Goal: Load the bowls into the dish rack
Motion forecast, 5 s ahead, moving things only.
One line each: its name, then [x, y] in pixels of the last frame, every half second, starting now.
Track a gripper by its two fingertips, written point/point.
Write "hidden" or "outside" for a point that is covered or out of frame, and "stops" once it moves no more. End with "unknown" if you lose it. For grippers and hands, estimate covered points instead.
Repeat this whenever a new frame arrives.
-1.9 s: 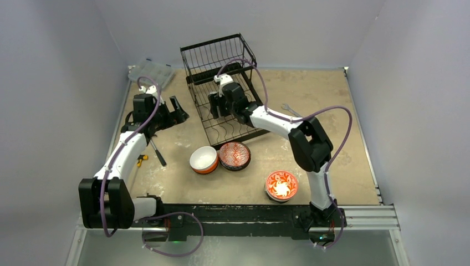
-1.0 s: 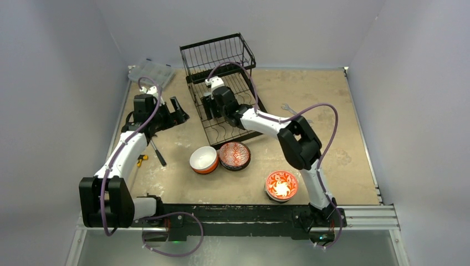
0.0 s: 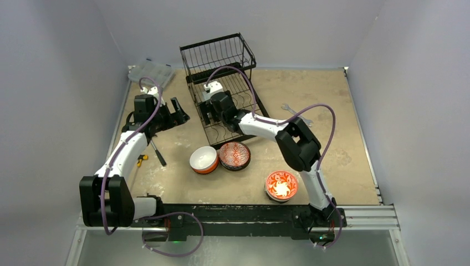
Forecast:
black wire dish rack: [225, 90] [225, 90] [225, 90] [225, 90] [225, 90] [226, 91] [240, 91] [245, 91] stops
pale grey-white bowl: [210, 104] [210, 104] [210, 104] [210, 104] [210, 104] [210, 104] [222, 102] [226, 101] stops
robot's left gripper: [171, 123]/[189, 117] [171, 123]/[189, 118] [172, 125]/[190, 119] [179, 127]/[196, 122] [197, 135]/[212, 130] [204, 135]/[213, 132] [213, 133]/[218, 131] [214, 131]/[222, 129] [200, 124]/[213, 121] [187, 146]/[201, 142] [189, 165]/[197, 163]
robot's right gripper: [206, 115]/[224, 106] [205, 114]/[223, 105] [217, 120]/[234, 113] [253, 104]/[270, 101] [259, 113]/[268, 111] [266, 115]/[266, 115] [275, 121]/[276, 121] [277, 122]/[283, 122] [266, 109]/[285, 107] [258, 113]/[275, 109] [257, 114]/[273, 109]

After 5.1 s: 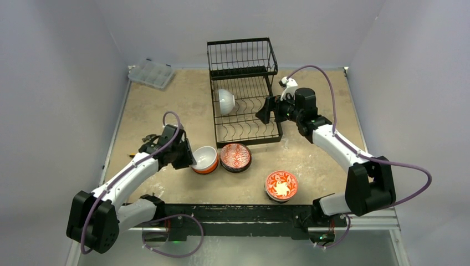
white bowl: [203, 158] [203, 158] [204, 157] [204, 153] [210, 137] [224, 113] [235, 100] stops
robot's left gripper: [190, 165]/[195, 163] [191, 158]/[192, 158] [192, 160]/[194, 160] [192, 154]/[193, 153] [195, 137]/[197, 137] [218, 108]/[219, 108] [227, 97]/[228, 97] stops
robot's right gripper: [257, 114]/[273, 109] [257, 115]/[273, 111] [257, 115]/[273, 111] [256, 114]/[272, 109] [255, 113]/[271, 108] [250, 112]/[259, 106] [245, 111]/[250, 108] [234, 112]/[237, 110] [232, 103]/[238, 101] [232, 106]/[237, 104] [232, 109]/[236, 108]

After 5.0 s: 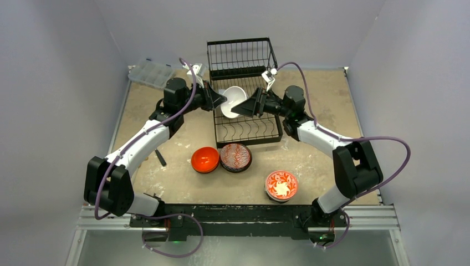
black wire dish rack: [245, 91] [245, 91] [245, 91] [245, 91] [245, 91] [245, 91] [246, 91] [250, 92] [254, 93] [257, 97] [258, 99]
pale grey-white bowl: [226, 101] [226, 101] [226, 101] [226, 101] [226, 101] [226, 101] [228, 101] [232, 102] [236, 104] [238, 108] [239, 109]
white bowl: [234, 102] [234, 102] [234, 103] [238, 105] [248, 103] [252, 105] [254, 105] [260, 104] [264, 104] stops
red patterned bowl with dark rim: [236, 157] [236, 157] [236, 157] [236, 157] [236, 157] [236, 157] [236, 157] [237, 158] [237, 161] [238, 166] [239, 168]
robot's left gripper: [226, 98]/[226, 98] [226, 98]/[226, 98] [225, 98]/[226, 98] [216, 96]/[230, 99] [207, 110]/[222, 108] [215, 125]/[223, 123] [219, 128]/[222, 127] [225, 129]/[228, 128] [227, 130]/[230, 129] [229, 135]/[232, 135] [228, 138]/[239, 136]
robot's right gripper: [232, 109]/[236, 108] [230, 108]/[235, 106] [231, 108]/[236, 107] [236, 110]/[241, 110] [245, 108]/[254, 107] [249, 111]/[258, 109] [251, 110]/[261, 108] [256, 109]/[268, 107] [260, 108]/[272, 106] stops

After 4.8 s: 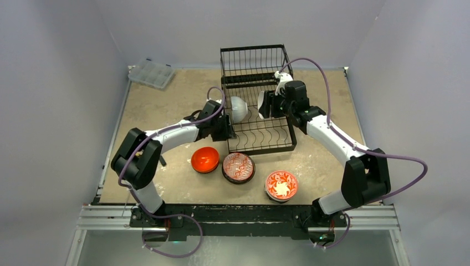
robot's left gripper: [228, 138]/[236, 137] [230, 138]/[239, 136] [234, 139]/[244, 138] [207, 113]/[224, 108] [204, 109]/[222, 106] [207, 115]/[225, 112] [208, 116]/[226, 113] [210, 116]/[227, 113] [210, 116]/[227, 113] [210, 116]/[227, 113] [208, 96]/[226, 93]
robot's right gripper: [260, 110]/[272, 108] [260, 110]/[272, 108] [260, 111]/[272, 108] [260, 115]/[272, 112] [260, 119]/[272, 117] [258, 119]/[270, 117] [259, 119]/[271, 116] [257, 118]/[269, 116] [256, 104]/[269, 102] [255, 108]/[268, 106] [255, 112]/[267, 110]

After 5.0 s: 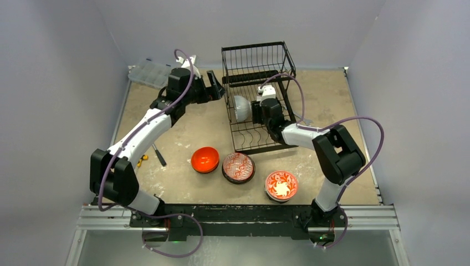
robot's left gripper: [208, 94]/[226, 91] [205, 97]/[223, 94] [205, 98]/[223, 96] [205, 98]/[223, 96] [205, 99]/[223, 97] [204, 103]/[221, 100] [202, 111]/[219, 108] [196, 129]/[214, 124] [183, 145]/[202, 139] [179, 145]/[198, 139] [178, 144]/[197, 139]
robot's right gripper: [255, 112]/[267, 110] [254, 111]/[266, 109] [252, 112]/[264, 108] [251, 115]/[269, 110] [252, 114]/[271, 109] [249, 120]/[268, 116] [240, 118]/[257, 113] [232, 133]/[245, 126] [209, 149]/[219, 141] [213, 150]/[215, 148] [211, 147]/[212, 147]

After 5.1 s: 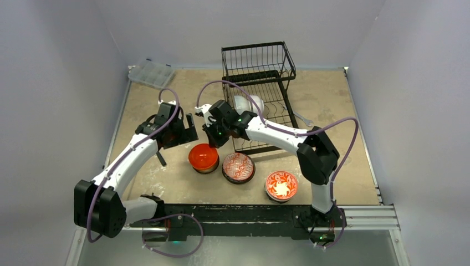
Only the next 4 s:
plain orange bowl: [203, 157] [205, 150] [207, 146] [208, 145] [210, 143] [217, 137] [228, 131] [230, 129] [233, 129]
robot's left gripper: [177, 143]/[197, 138] [191, 143]/[205, 139] [197, 144]/[203, 143] [200, 145]/[201, 144] [200, 146]/[201, 145] [209, 136]/[210, 136] [223, 131]/[224, 131] [224, 129]/[224, 129] [228, 129]/[228, 129]
robot's right gripper: [210, 145]/[211, 145] [214, 136]/[214, 136] [216, 135]/[216, 135] [216, 132]/[217, 132] [218, 126]/[232, 119] [230, 128]/[241, 126] [232, 132]/[240, 133] stops

